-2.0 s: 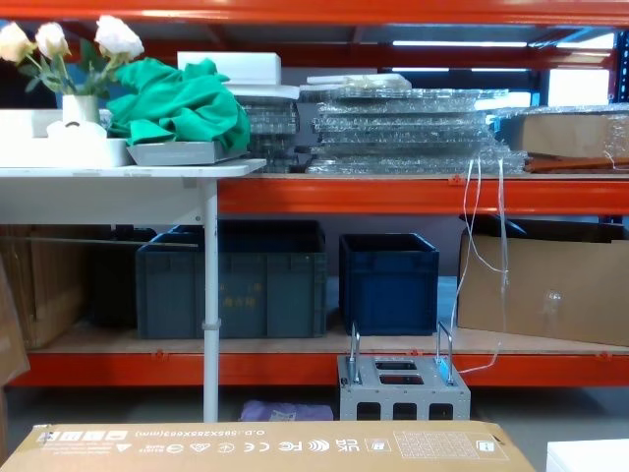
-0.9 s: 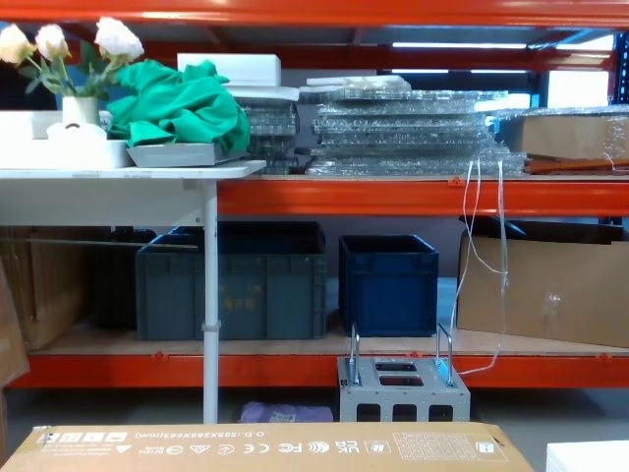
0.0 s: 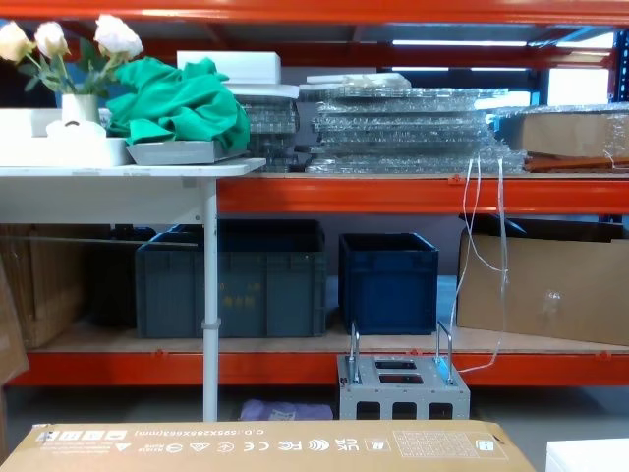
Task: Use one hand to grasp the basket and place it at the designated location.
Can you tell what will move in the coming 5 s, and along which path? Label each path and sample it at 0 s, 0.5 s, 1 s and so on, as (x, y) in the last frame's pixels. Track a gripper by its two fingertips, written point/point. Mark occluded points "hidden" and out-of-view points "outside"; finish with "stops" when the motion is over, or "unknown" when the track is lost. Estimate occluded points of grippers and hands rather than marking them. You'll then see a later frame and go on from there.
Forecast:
clear plastic basket with brown handle: hidden hidden hidden hidden hidden hidden hidden (615, 326) (583, 340) (550, 344) (521, 352)

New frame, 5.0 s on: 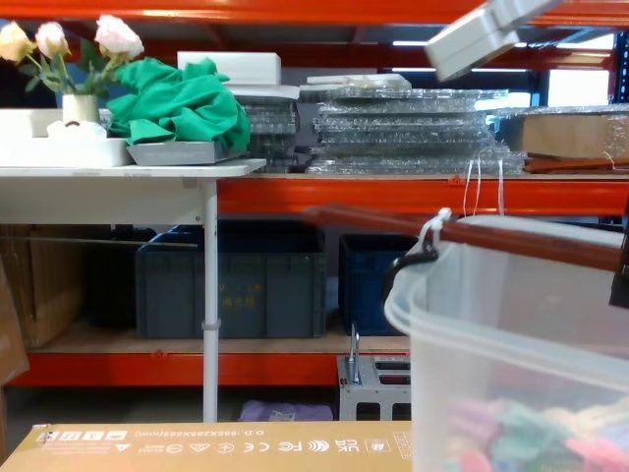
clear plastic basket with brown handle: (521, 352) (493, 371) (452, 387) (414, 408) (419, 431) (423, 446) (424, 451) (424, 456) stops
black two-finger gripper: (626, 291)/(625, 307) (601, 347)/(611, 369) (555, 388)/(569, 417) (506, 441)/(522, 470) (488, 460)/(506, 470) (475, 470)/(502, 470) (470, 470)/(514, 470) (464, 470)/(526, 470) (466, 456)/(533, 470) (478, 399)/(527, 470) (490, 356)/(532, 439)

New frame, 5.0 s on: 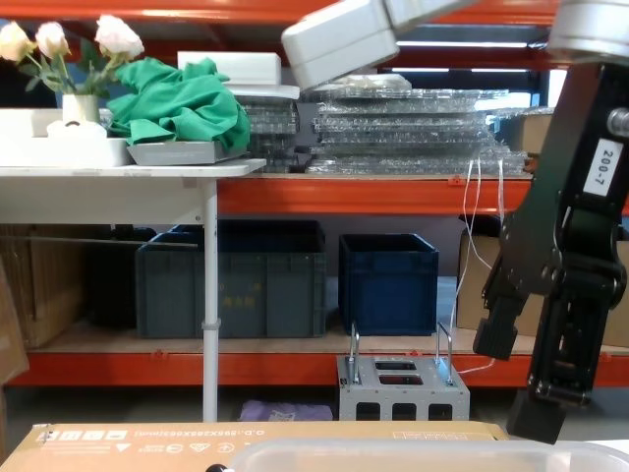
clear plastic basket with brown handle: (425, 458) (425, 458) (425, 458) (425, 458) (425, 458) (424, 457) (419, 449) (418, 420) (462, 381) (517, 342) (569, 312)
black two-finger gripper: (490, 356)/(532, 439) (486, 403)/(537, 470) (463, 447)/(527, 470) (467, 456)/(517, 470) (472, 465)/(507, 470) (476, 470)/(499, 470) (477, 470)/(496, 470) (490, 434)/(500, 457) (551, 343)/(553, 365) (609, 262)/(604, 277) outside

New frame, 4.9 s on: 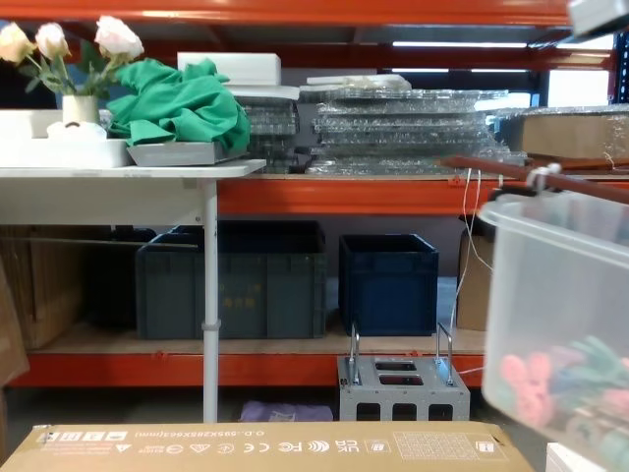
clear plastic basket with brown handle: (560, 315) (605, 302) hidden hidden hidden hidden hidden hidden hidden hidden hidden

